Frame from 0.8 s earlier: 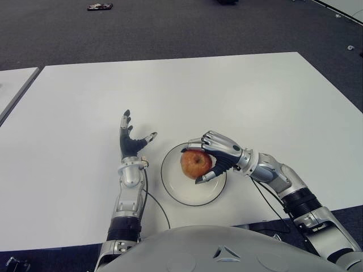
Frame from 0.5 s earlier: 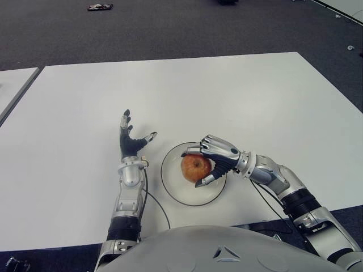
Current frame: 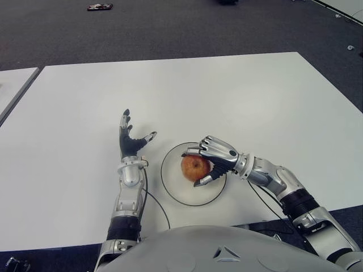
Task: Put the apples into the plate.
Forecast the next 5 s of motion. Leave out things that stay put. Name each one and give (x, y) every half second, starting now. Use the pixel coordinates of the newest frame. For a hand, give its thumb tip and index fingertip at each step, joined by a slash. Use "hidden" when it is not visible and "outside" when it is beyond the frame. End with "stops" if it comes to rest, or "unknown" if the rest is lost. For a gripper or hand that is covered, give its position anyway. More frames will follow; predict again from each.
right robot hand: (194, 185)/(182, 156) (197, 181)/(186, 152) (196, 181)/(185, 151) (197, 181)/(178, 145) (197, 175)/(179, 138) (197, 168)/(180, 131) (197, 135)/(189, 97) (202, 113)/(203, 80) (211, 110)/(216, 87) (220, 108)/(230, 95) (220, 112)/(232, 101)

